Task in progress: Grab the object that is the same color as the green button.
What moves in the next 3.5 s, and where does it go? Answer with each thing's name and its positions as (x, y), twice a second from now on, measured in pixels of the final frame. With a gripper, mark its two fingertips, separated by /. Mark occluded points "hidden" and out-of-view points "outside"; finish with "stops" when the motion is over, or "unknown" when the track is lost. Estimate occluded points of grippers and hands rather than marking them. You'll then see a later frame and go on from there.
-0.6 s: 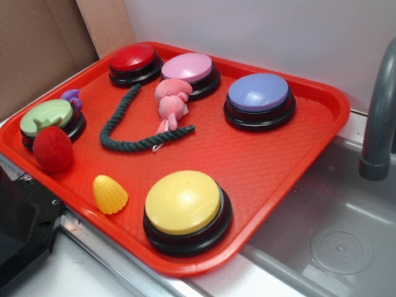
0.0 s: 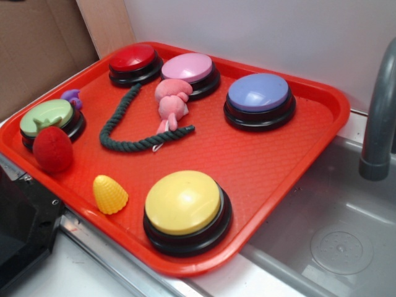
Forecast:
dark green rope: (135, 129) (135, 129) (135, 129) (135, 128) (135, 128) (135, 128) (131, 123) (120, 103)
pink plush toy: (172, 103) (172, 103) (172, 103) (174, 103) (174, 103) (169, 103) (163, 102) (162, 100)
robot's right gripper: outside (65, 49)/(103, 51) (96, 79)/(136, 80) (107, 107)/(146, 109) (116, 109)/(149, 111) (123, 108)/(140, 109) (123, 102)/(134, 102) (109, 47)/(120, 45)

